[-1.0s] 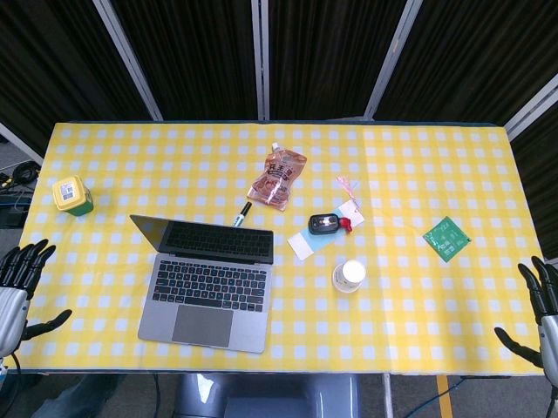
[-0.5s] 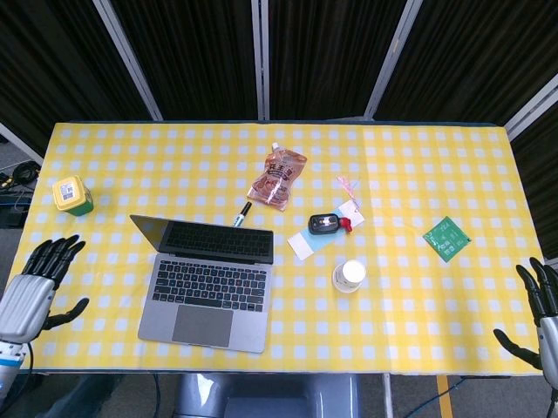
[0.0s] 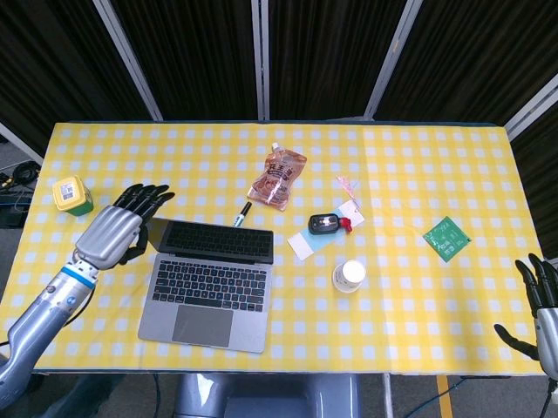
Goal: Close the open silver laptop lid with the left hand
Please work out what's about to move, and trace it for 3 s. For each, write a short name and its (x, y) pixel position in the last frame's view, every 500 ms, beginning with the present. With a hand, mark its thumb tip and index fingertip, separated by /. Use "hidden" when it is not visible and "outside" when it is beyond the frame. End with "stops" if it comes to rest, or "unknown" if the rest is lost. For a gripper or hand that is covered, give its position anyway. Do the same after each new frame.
silver laptop: (208, 282) (208, 283) (207, 290) (205, 301) stops
left robot hand: (145, 228)/(173, 194) (170, 232)/(198, 219) (167, 236)/(191, 232) (158, 269)/(182, 268) (166, 304)/(188, 305) (185, 316)/(203, 321) (178, 293)/(203, 295)

